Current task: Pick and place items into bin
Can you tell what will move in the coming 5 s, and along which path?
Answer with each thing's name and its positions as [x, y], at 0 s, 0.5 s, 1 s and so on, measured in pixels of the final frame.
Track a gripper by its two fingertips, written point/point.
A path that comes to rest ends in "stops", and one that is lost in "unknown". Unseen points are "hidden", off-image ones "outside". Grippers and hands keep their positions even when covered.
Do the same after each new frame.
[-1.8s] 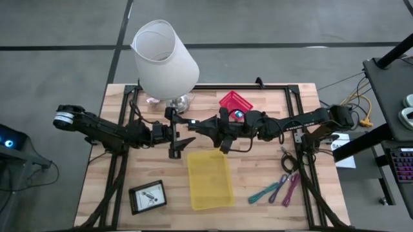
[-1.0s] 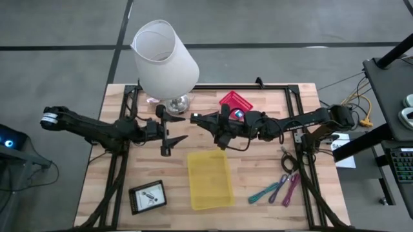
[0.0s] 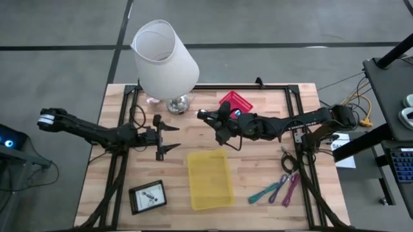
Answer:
black plug adapter: [202, 114] [204, 113] [207, 109] [211, 103] [215, 100] [221, 97] [226, 96] [232, 99] [234, 101] [234, 104] [233, 107]
robot's right gripper: [204, 120]/[204, 115] [205, 121]/[205, 116] [209, 114]/[209, 109] [212, 108]/[212, 102] [216, 105]/[216, 100] [221, 102]/[221, 97] [226, 101]/[227, 96] [231, 103]/[232, 98] [234, 104]/[234, 99] [233, 106]/[234, 101] [234, 111]/[234, 106]

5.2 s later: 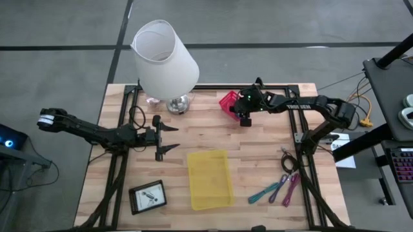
robot's right gripper: [233, 112]/[234, 107] [233, 113]/[234, 106] [233, 112]/[233, 105] [234, 118]/[237, 113] [249, 137]/[253, 133] [259, 156]/[265, 153] [272, 166]/[280, 164] [281, 169]/[289, 167] [280, 165]/[287, 163] [279, 165]/[286, 164] [282, 165]/[284, 164]

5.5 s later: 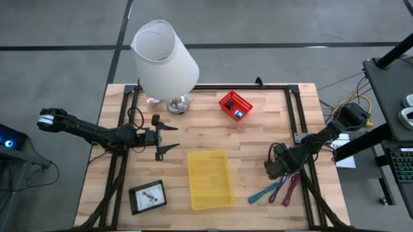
black coiled cable: hidden hidden hidden hidden [267, 149] [261, 152] [248, 154] [246, 163] [249, 155] [245, 150] [240, 152]
robot's right gripper: [282, 165]/[282, 165] [282, 165]/[282, 165] [278, 163]/[279, 163] [271, 159]/[271, 159] [267, 154]/[267, 154] [258, 158]/[258, 158] [246, 160]/[246, 160] [248, 176]/[248, 176] [249, 164]/[249, 164] [243, 161]/[243, 161] [239, 154]/[239, 153]

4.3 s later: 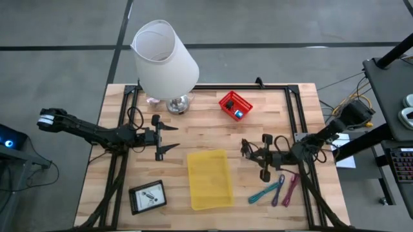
black coiled cable: [247, 149] [242, 151] [237, 153] [225, 157] [219, 157] [211, 158] [209, 159] [209, 159] [210, 157] stops
robot's right gripper: [245, 157]/[245, 157] [241, 158]/[241, 158] [239, 159]/[239, 159] [227, 164]/[227, 163] [222, 164]/[222, 164] [212, 167]/[212, 166] [211, 166]/[211, 166] [212, 165]/[212, 165] [214, 162]/[214, 162] stops

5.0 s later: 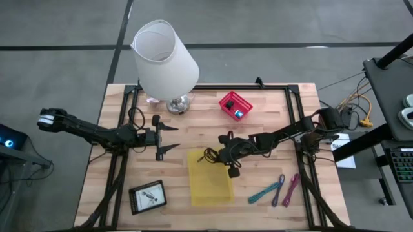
black coiled cable: [211, 155] [210, 162] stops
robot's right gripper: [214, 162]/[214, 161] [213, 163]/[212, 160] [215, 164]/[213, 157] [224, 173]/[223, 166] [235, 189]/[233, 182] [253, 201]/[250, 193] [252, 201]/[250, 194] [252, 203]/[250, 196] [255, 201]/[253, 196] [255, 198]/[254, 197] [250, 193]/[249, 191]

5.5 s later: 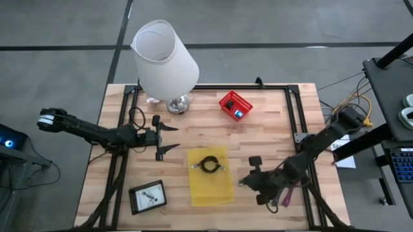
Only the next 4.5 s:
teal bundled cable: [244, 183] [246, 177] [248, 171] [248, 170] [243, 175] [232, 179] [222, 176] [219, 173] stops
robot's right gripper: [244, 183]/[243, 181] [242, 176]/[242, 176] [246, 171]/[245, 171] [248, 169]/[248, 169] [245, 181]/[245, 181] [229, 180]/[229, 180] [221, 186]/[221, 185] [218, 180]/[218, 180] stops

